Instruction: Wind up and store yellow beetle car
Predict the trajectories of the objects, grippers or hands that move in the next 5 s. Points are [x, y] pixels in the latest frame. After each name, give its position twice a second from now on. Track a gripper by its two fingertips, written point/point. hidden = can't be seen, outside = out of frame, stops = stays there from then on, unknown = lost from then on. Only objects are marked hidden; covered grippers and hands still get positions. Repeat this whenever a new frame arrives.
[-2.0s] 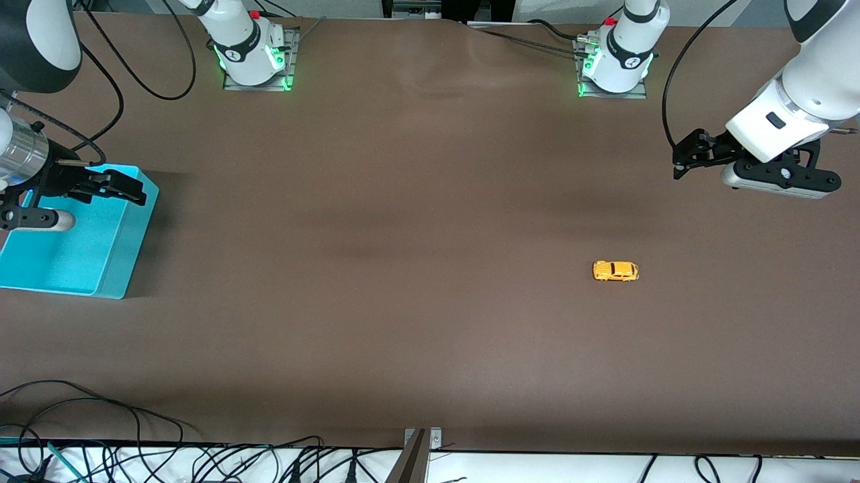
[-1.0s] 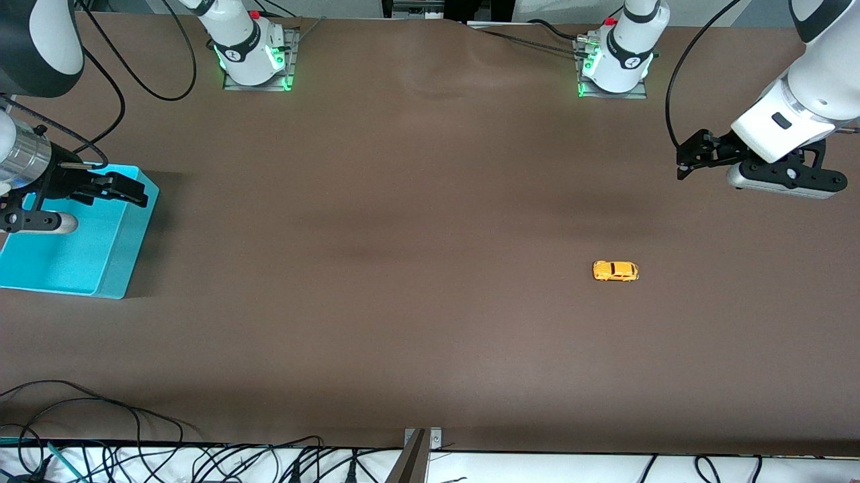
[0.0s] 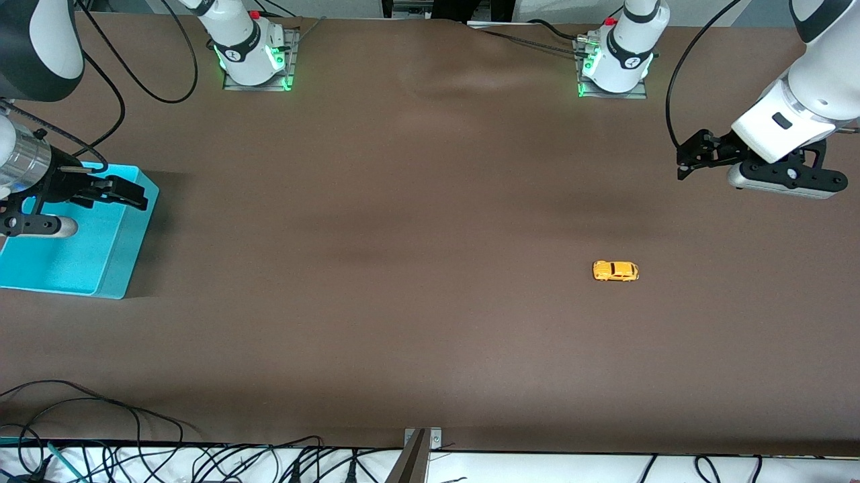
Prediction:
robot's left gripper: [682, 174]/[735, 182] [682, 174]/[735, 182] [682, 174]/[735, 182] [678, 177]/[730, 185] [671, 188]/[717, 208] [647, 221]/[681, 251] [629, 250]/[646, 285] [617, 250]/[626, 284] [615, 251]/[621, 284] [614, 254]/[619, 281] [614, 261]/[617, 277]

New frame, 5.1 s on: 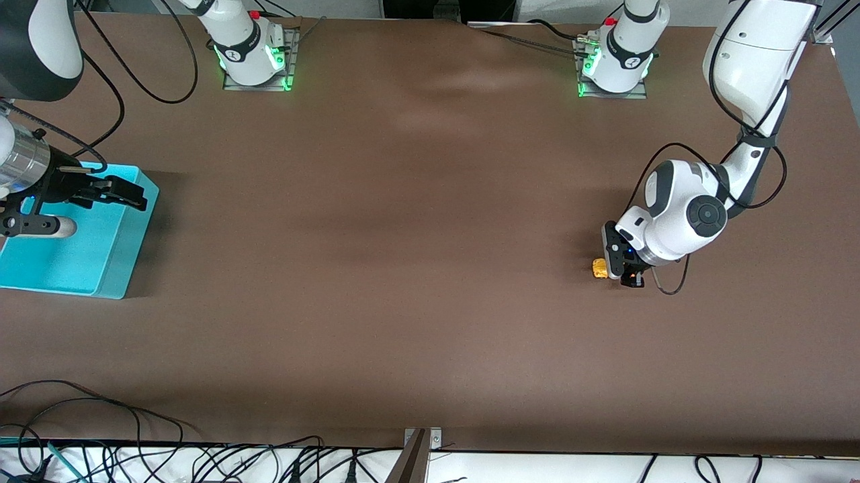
yellow beetle toy car: [614, 268] [620, 268] [651, 271] [675, 272] [691, 273] [694, 274] [691, 273] [618, 269] [452, 264] [254, 260] [165, 263]
robot's left gripper: [614, 261]/[617, 277] [619, 261]/[621, 277] [650, 262]/[653, 278] [684, 265]/[687, 281] [692, 266]/[694, 282] [694, 266]/[696, 282] [697, 266]/[700, 283] [689, 262]/[693, 295] [704, 253]/[710, 289] [708, 229]/[718, 269] [703, 207]/[720, 250]

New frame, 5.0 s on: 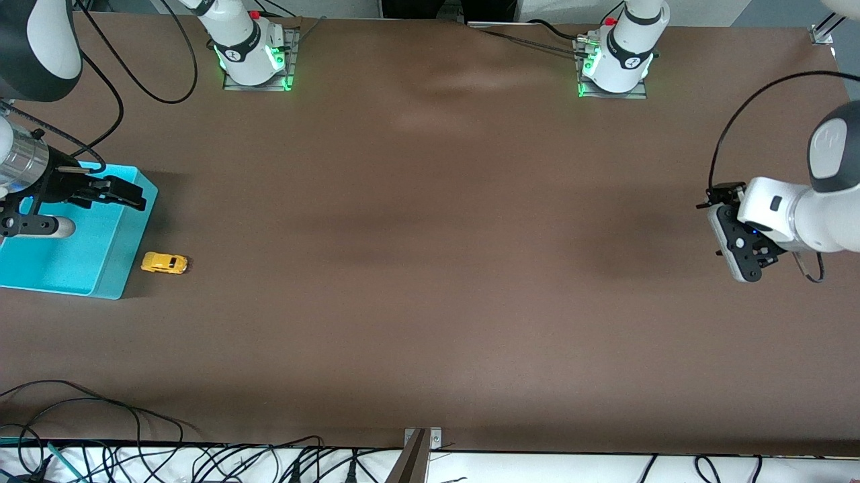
yellow beetle toy car: [164, 263] [164, 263] [164, 263] [164, 263] [164, 263] [164, 263] [165, 261] [165, 259] [146, 256] [100, 239] [66, 225]
robot's left gripper: [702, 207]/[720, 249] [681, 185]/[719, 219] [661, 173]/[709, 196] [673, 181]/[723, 199] [682, 171]/[734, 178] [683, 169]/[734, 170] [693, 169]/[745, 169] [698, 161]/[749, 160] stops
robot's right gripper: [91, 203]/[140, 205] [109, 216]/[156, 210] [130, 246]/[168, 223] [147, 271]/[168, 236] [151, 276]/[164, 241] [153, 271]/[164, 238] [154, 267]/[164, 239] [156, 264]/[162, 248] [135, 257]/[141, 240] [65, 232]/[73, 215] [56, 230]/[64, 214]

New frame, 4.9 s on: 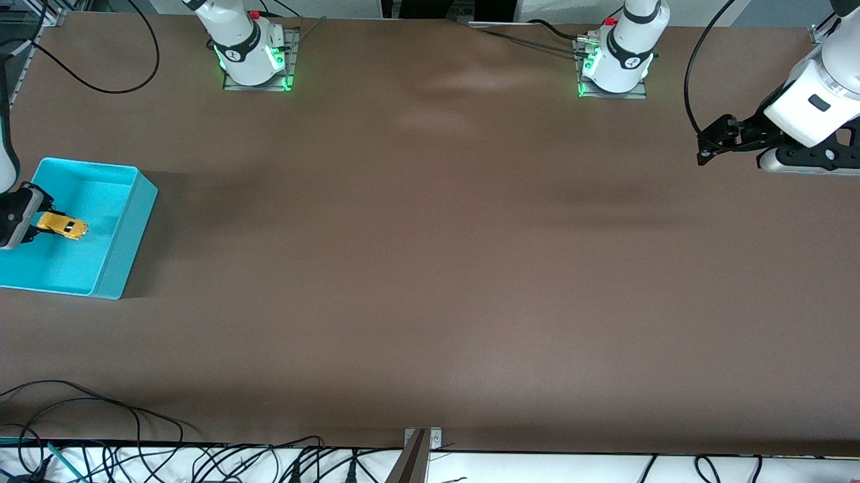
yellow beetle toy car: [63, 225] [81, 224] stops
robot's right gripper: [52, 229]/[60, 213] [71, 227]/[78, 213] [76, 228]/[83, 214] [74, 230]/[81, 216] [71, 234]/[82, 212] [58, 246]/[74, 219] [9, 235]/[43, 201] [5, 213]/[55, 191] [45, 197]/[96, 187] [49, 180]/[101, 175] [77, 175]/[129, 173]

